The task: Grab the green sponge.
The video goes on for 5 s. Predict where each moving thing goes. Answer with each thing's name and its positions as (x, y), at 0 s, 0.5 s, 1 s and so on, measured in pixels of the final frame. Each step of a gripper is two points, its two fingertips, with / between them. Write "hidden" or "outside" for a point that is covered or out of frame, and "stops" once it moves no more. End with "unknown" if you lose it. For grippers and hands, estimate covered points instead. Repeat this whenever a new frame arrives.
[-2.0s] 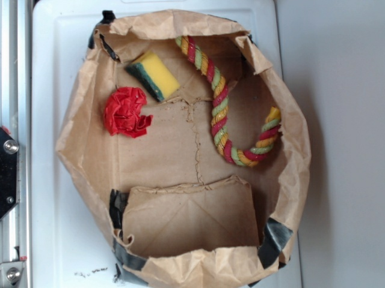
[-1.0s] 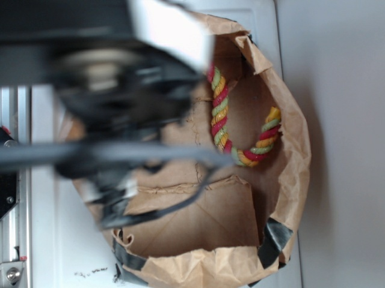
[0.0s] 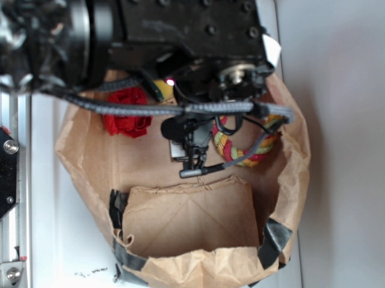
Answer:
black robot gripper: (189, 137)/(205, 73) (181, 130)/(198, 69) (173, 123)/(192, 65) (172, 122)/(190, 65) (176, 120)/(190, 70) (179, 112)/(189, 78) (183, 104)/(188, 88) (182, 102)/(187, 87) (179, 97)/(184, 81) (179, 98)/(185, 75) (188, 124)/(199, 63)

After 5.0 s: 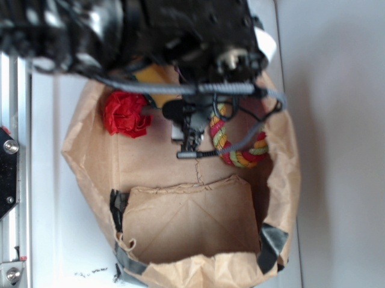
black robot gripper: (188, 124)/(199, 63) (179, 140)/(196, 77) (179, 138)/(196, 77) (178, 147)/(193, 88) (177, 156)/(190, 99) (160, 170)/(174, 108) (150, 99)/(162, 42) (166, 96)/(168, 41) (171, 96)/(167, 43) (172, 103)/(167, 49) (175, 111)/(168, 56)

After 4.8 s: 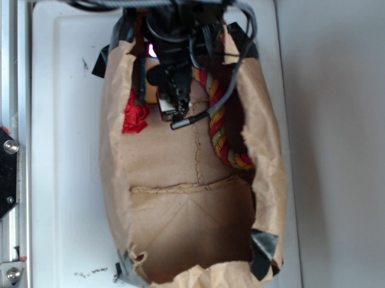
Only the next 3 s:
yellow and green sponge: (155, 82) (157, 82) (159, 82) (160, 83) (160, 83) (156, 91) (152, 97)
crumpled red paper: (126, 110) (126, 109) (126, 109) (126, 109) (126, 109) (120, 117) (128, 120)
black robot gripper: (173, 110)/(167, 55) (178, 112)/(171, 57) (180, 108)/(173, 61) (179, 97)/(173, 68) (179, 93)/(173, 71) (173, 100)/(169, 79) (167, 105)/(166, 84)

